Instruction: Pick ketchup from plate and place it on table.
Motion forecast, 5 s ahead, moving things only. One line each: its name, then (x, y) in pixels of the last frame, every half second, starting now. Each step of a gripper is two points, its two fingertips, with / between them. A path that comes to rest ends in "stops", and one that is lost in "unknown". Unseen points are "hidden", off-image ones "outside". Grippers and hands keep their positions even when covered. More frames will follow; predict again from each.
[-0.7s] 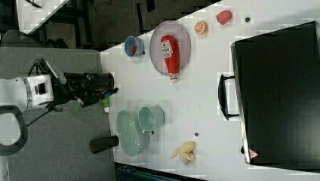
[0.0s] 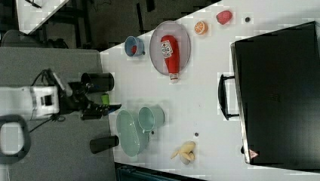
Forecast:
red ketchup bottle: (170, 55) (170, 55) (170, 55) (170, 54) (169, 53) (167, 51) (164, 49) (155, 58) (144, 70) (155, 83) (184, 96)
black robot gripper: (121, 106)/(107, 90) (143, 92)/(129, 82) (160, 80)/(147, 74) (169, 71)/(158, 67) (178, 61)/(170, 59) (180, 56)/(173, 54) (176, 54)/(169, 52) (166, 65)/(159, 64) (155, 81)/(146, 80) (164, 96)/(155, 93) (190, 107)/(181, 102)

